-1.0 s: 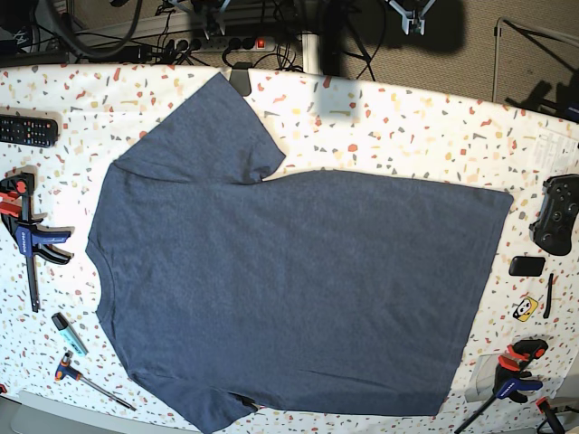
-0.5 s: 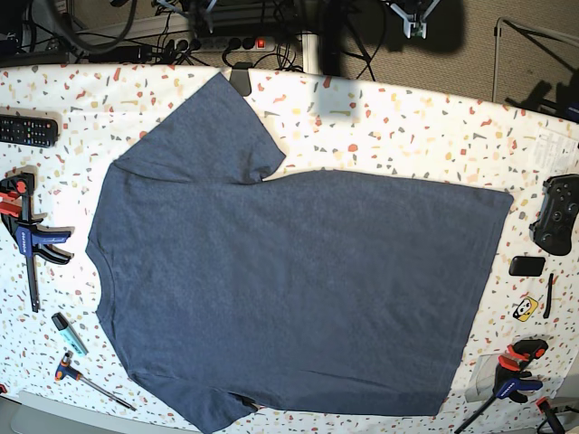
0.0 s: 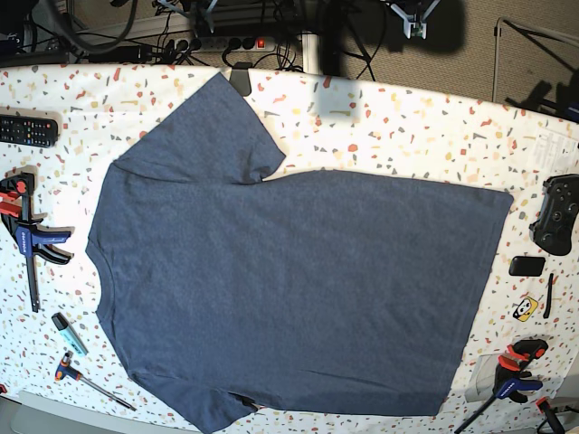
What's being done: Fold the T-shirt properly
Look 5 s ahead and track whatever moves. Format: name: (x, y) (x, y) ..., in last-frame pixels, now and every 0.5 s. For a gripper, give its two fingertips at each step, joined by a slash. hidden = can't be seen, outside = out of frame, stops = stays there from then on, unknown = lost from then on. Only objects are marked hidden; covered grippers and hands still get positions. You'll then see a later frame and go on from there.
robot's left gripper: (399, 18)/(395, 18) (400, 20)/(396, 20) (400, 21)/(396, 21) (422, 8)/(417, 8) (459, 16)/(453, 14) (492, 81)/(487, 76) (475, 154)/(465, 138) (479, 203)/(473, 188) (485, 209)/(481, 194) (483, 197)/(482, 197) (479, 197)/(479, 196)
robot's right gripper: (217, 10)/(217, 10) (217, 10)/(217, 10) (217, 11)/(217, 11) outside outside (158, 8)/(157, 8) (154, 60)/(138, 77) (154, 78)/(137, 95) (148, 77)/(132, 94) (143, 71)/(131, 88) (173, 83)/(167, 100)

